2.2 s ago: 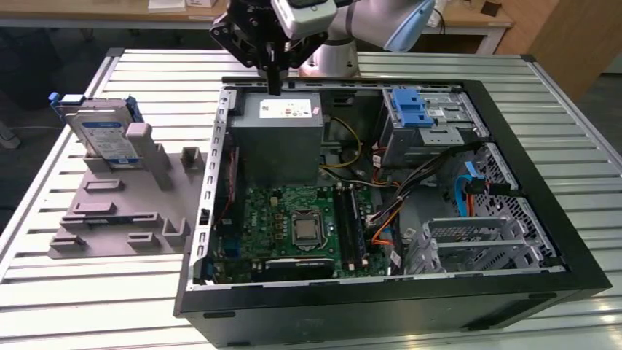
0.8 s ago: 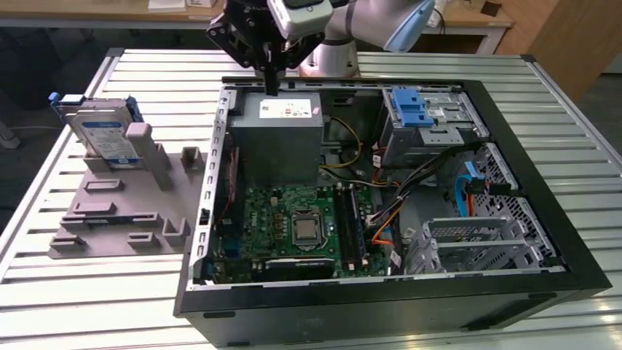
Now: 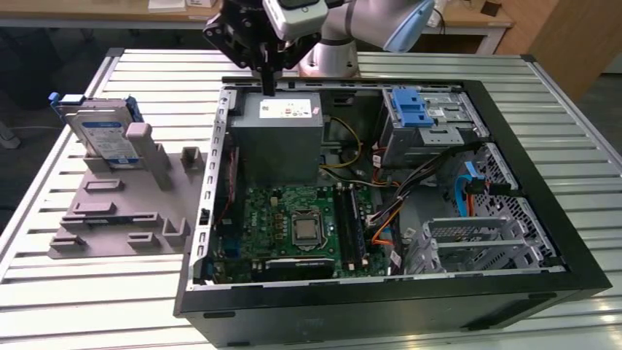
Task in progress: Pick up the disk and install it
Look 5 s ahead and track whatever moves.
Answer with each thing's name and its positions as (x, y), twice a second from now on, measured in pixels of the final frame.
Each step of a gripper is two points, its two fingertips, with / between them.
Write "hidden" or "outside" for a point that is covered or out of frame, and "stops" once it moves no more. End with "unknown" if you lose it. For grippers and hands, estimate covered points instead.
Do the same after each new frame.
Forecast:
gripper: (273, 93)/(273, 93) (270, 93)/(270, 93) (266, 94)/(266, 94) (263, 94)/(262, 94) (260, 94)/(259, 94) (257, 94)/(256, 94) (254, 94)/(253, 94) (251, 95)/(251, 95) (248, 95)/(248, 95) (245, 95)/(244, 95) (242, 95)/(241, 95)

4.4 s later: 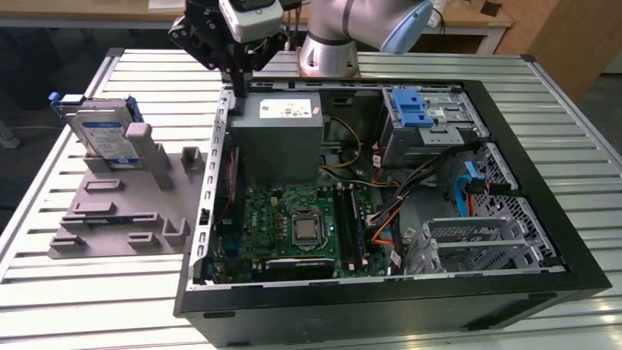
gripper: (246, 95)/(245, 95) (242, 95)/(242, 95) (241, 95)/(241, 95) (241, 96)/(240, 96) (239, 95)/(239, 95) (234, 94)/(233, 94) (228, 93)/(227, 93) (221, 92)/(221, 92) (216, 92)/(216, 92) (211, 91)/(211, 91) (208, 91)/(207, 91)

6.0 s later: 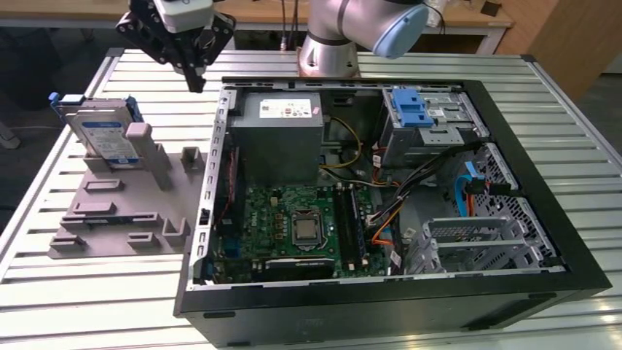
gripper: (202, 90)/(201, 90) (198, 89)/(198, 89) (195, 88)/(195, 88) (192, 87)/(191, 87) (189, 87)/(189, 87) (186, 86)/(186, 86) (183, 86)/(183, 86) (183, 86)/(182, 86) (182, 86)/(182, 86) (179, 85)/(178, 85) (176, 85)/(175, 85)

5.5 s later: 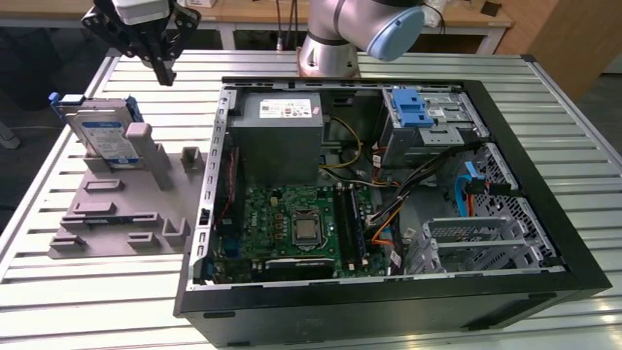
gripper: (172, 84)/(172, 84) (168, 83)/(168, 83) (162, 83)/(161, 83) (156, 83)/(156, 83) (152, 83)/(152, 83) (149, 83)/(148, 83) (145, 83)/(144, 83) (141, 84)/(141, 83) (137, 84)/(137, 84) (133, 84)/(133, 84) (129, 84)/(129, 84)

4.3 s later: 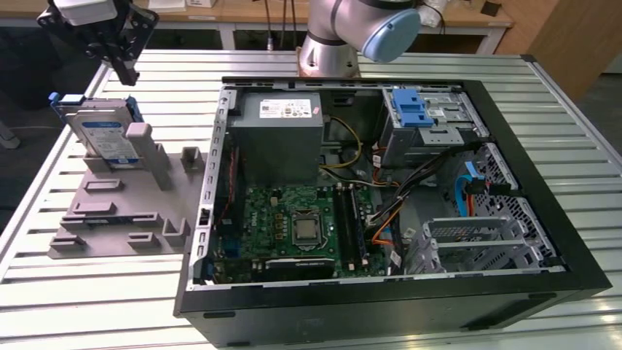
gripper: (135, 84)/(134, 84) (131, 84)/(130, 84) (127, 84)/(126, 84) (123, 84)/(122, 84) (119, 84)/(118, 84) (115, 84)/(114, 84) (111, 84)/(110, 84) (107, 84)/(106, 84) (103, 84)/(103, 84) (99, 85)/(99, 85) (95, 85)/(95, 85)

